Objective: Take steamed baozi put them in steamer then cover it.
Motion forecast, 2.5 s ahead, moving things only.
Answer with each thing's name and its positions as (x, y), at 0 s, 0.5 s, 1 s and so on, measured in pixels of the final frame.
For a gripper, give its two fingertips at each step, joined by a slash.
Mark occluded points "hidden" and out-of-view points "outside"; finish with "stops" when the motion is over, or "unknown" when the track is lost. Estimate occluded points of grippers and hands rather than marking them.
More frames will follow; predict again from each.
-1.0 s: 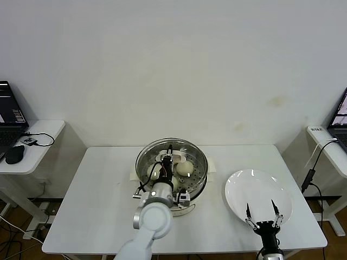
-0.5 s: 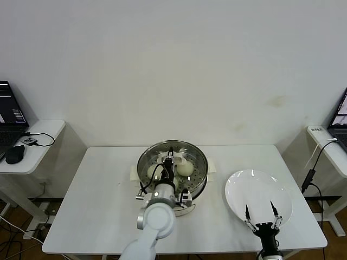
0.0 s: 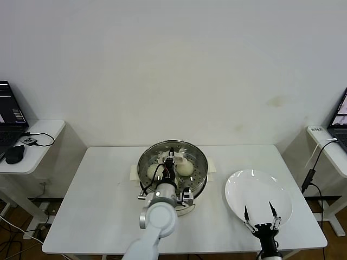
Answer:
robot's left gripper: (174, 147)/(174, 149) (174, 145)/(175, 150) (171, 143)/(173, 158) (149, 153)/(161, 169) (104, 179)/(129, 187) (80, 205)/(106, 205)
robot's right gripper: (271, 203)/(247, 206) (269, 203)/(246, 206) (267, 204)/(244, 208) (265, 206)/(242, 210) (264, 209)/(241, 214) (254, 217)/(232, 223)

